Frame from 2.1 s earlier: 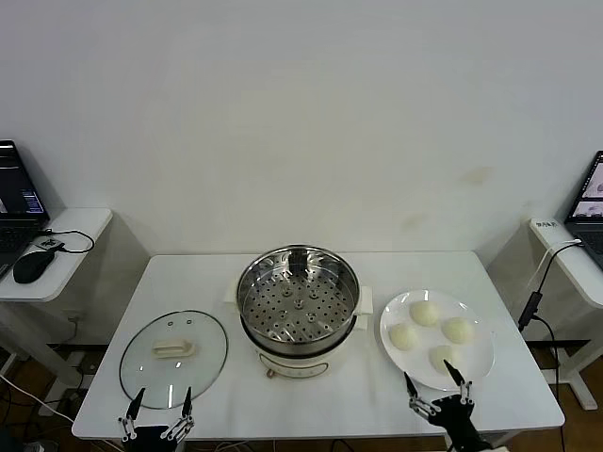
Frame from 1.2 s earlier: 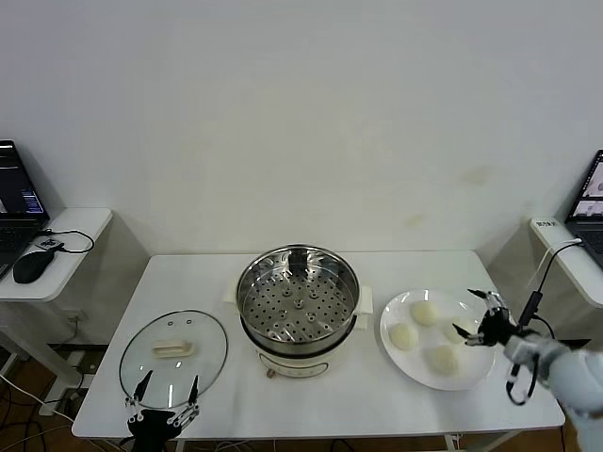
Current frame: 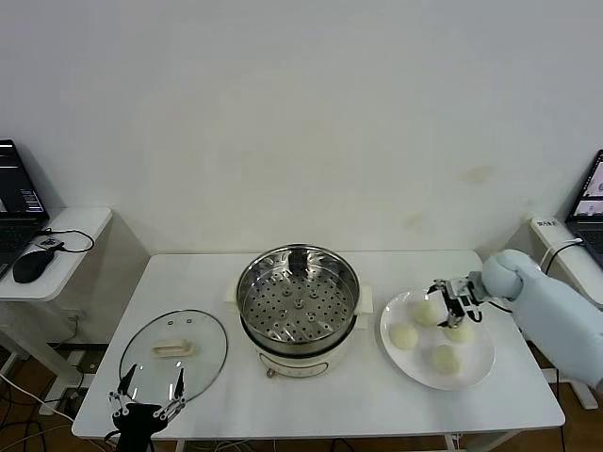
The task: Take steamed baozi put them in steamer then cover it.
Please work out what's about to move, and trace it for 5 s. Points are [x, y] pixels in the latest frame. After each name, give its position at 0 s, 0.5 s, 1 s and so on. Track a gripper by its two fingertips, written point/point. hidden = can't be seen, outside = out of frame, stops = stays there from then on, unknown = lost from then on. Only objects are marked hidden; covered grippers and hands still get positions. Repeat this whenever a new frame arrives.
white baozi: [425, 313] [424, 312] [424, 308] [419, 289] [387, 240] [325, 237] [294, 262] [296, 271] stops
robot's left gripper: [134, 365]/[180, 369] [132, 364]/[178, 368] [131, 364]/[178, 368] [132, 359]/[178, 363] [132, 353]/[178, 357] [124, 350]/[171, 354] [118, 349]/[166, 352] [118, 349]/[166, 352] [115, 347]/[163, 351] [105, 340]/[154, 342] [109, 337]/[157, 340]
robot's right gripper: [427, 295]/[436, 325] [423, 302]/[431, 327] [424, 300]/[431, 321] [424, 274]/[431, 296] [377, 221]/[386, 245] [303, 233]/[319, 254] [285, 260]/[307, 274] [287, 271]/[311, 282] [285, 254]/[315, 271] [340, 236]/[361, 267] [413, 274]/[427, 310]

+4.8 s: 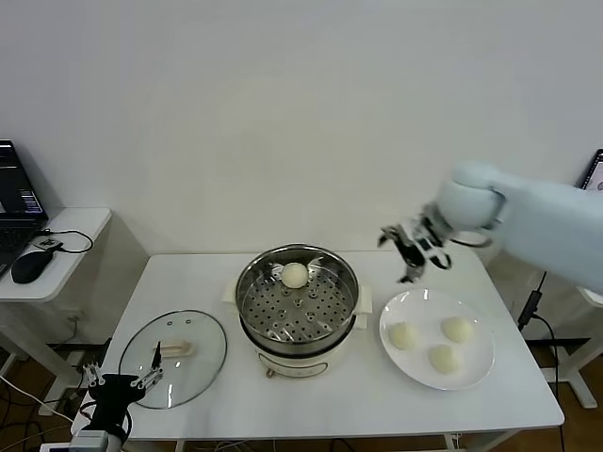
white baozi: [403, 336] [403, 336] [403, 336] [403, 336] [404, 333] [413, 309] [376, 261] [311, 261] [283, 284] [272, 296] [269, 297]
robot's left gripper: [109, 338]/[157, 342] [108, 338]/[156, 342] [101, 343]/[150, 346] [96, 344]/[145, 347] [95, 345]/[144, 348] [96, 341]/[145, 344] [99, 334]/[148, 338] [94, 335]/[143, 339] [90, 338]/[139, 341] [86, 338]/[135, 341] [84, 338]/[133, 341]
robot's right gripper: [394, 257]/[410, 292] [424, 296]/[436, 332] [416, 316]/[427, 350] [402, 321]/[412, 353] [401, 324]/[408, 348] [413, 296]/[420, 321] [368, 243]/[376, 270] [299, 251]/[305, 278] [279, 281]/[282, 307] [270, 287]/[273, 313] [269, 280]/[273, 312]

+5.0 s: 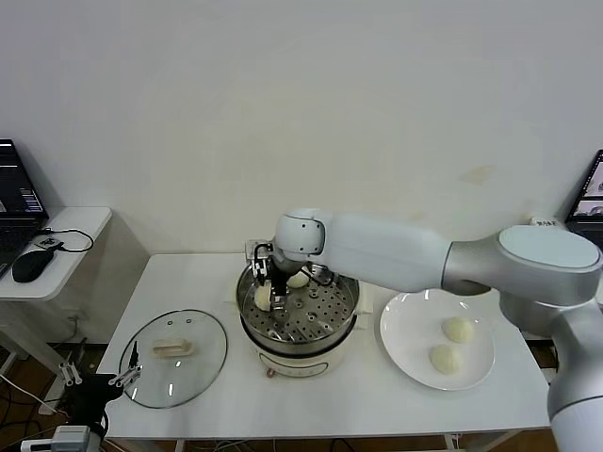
white baozi: [445, 359] [445, 359] [445, 359] [445, 359] [445, 359] [445, 357] [446, 355] [443, 333] [411, 294] [344, 272] [307, 290]
robot's left gripper: [84, 338]/[133, 341] [89, 334]/[138, 339] [97, 336]/[145, 342] [99, 340]/[147, 346] [90, 344]/[139, 349] [88, 346]/[137, 351] [87, 346]/[136, 351] [89, 342]/[139, 348] [92, 339]/[141, 345] [86, 339]/[136, 343] [79, 342]/[130, 345]
robot's right gripper: [269, 280]/[273, 312] [314, 263]/[327, 297] [407, 284]/[424, 320] [452, 326]/[468, 363] [451, 339]/[464, 375] [446, 345]/[456, 376] [444, 350]/[452, 374] [445, 330]/[452, 353] [414, 258]/[420, 282] [338, 253]/[348, 277] [296, 286]/[314, 305]

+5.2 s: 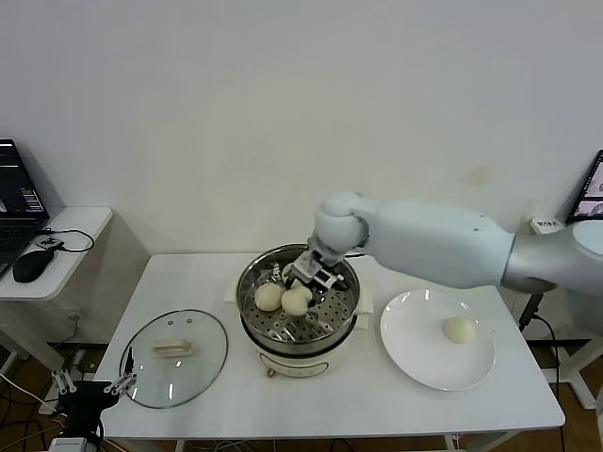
white baozi: [296, 301] [293, 317] stops
white baozi: [458, 330] [458, 330] [458, 330] [458, 330] [458, 330] [458, 330] [458, 330] [458, 329] [459, 323] [450, 299] [392, 256]
robot's left gripper: [77, 344]/[128, 347] [75, 347]/[127, 348] [75, 345]/[127, 346] [81, 338]/[132, 341] [93, 336]/[142, 341] [96, 340]/[144, 346] [94, 342]/[143, 347] [94, 343]/[143, 348] [92, 342]/[142, 347] [93, 338]/[143, 343] [93, 333]/[143, 338]
robot's right gripper: [288, 295]/[307, 312] [285, 312]/[307, 326] [283, 300]/[315, 321] [328, 262]/[351, 293] [422, 272]/[437, 307] [466, 306]/[478, 340] [467, 315]/[476, 347] [458, 316]/[466, 346] [458, 319]/[464, 339] [453, 292]/[458, 314] [388, 243]/[393, 267]

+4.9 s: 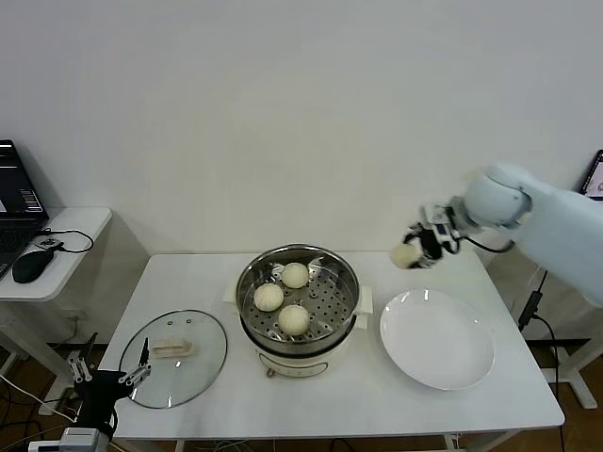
white baozi: [405, 255] [339, 258] [318, 280] [321, 292] stops
robot's left gripper: [94, 333]/[144, 338] [87, 332]/[138, 336] [80, 330]/[132, 334] [81, 331]/[132, 335] [82, 329]/[134, 333] [87, 328]/[137, 332] [98, 331]/[147, 334] [100, 335]/[143, 348] [135, 342]/[153, 364] [156, 333]/[165, 356] [158, 321]/[166, 344]
robot's right gripper: [403, 247]/[408, 270] [341, 249]/[344, 272] [320, 271]/[322, 294] [324, 283]/[325, 306] [325, 271]/[325, 305] [324, 247]/[312, 281] [366, 237]/[337, 260] [457, 296]/[419, 302] [506, 328]/[465, 327] [518, 345]/[475, 342] [520, 352]/[477, 350]

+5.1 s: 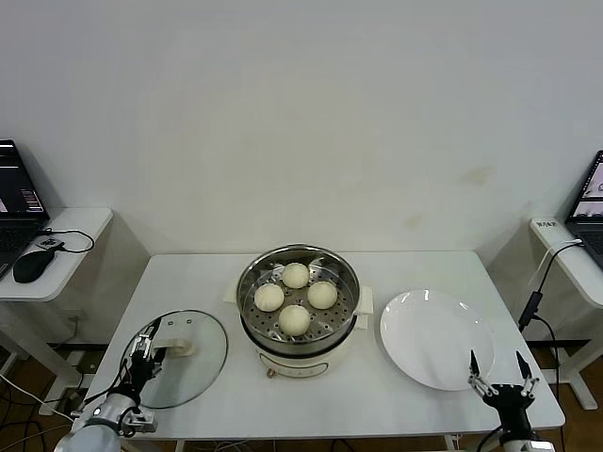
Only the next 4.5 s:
glass lid with cream handle: [174, 359] [174, 359] [173, 357] [161, 351] [140, 330] [164, 303] [220, 290] [261, 289] [290, 291] [298, 294]
robot's left gripper: [159, 319]/[166, 342] [161, 315]/[169, 337] [165, 321]/[169, 330] [160, 321]/[160, 323] [128, 302]/[129, 304] [145, 262]/[146, 264] [203, 253]/[204, 255] [259, 244]/[259, 247] [287, 250]/[287, 252] [295, 256]/[296, 259]
robot's right gripper: [520, 354]/[477, 351] [514, 358]/[472, 356] [509, 360]/[467, 359] [506, 360]/[465, 358] [499, 358]/[457, 359] [484, 357]/[443, 360] [481, 359]/[440, 363] [474, 361]/[434, 365] [470, 363]/[431, 368] [466, 364]/[427, 370]

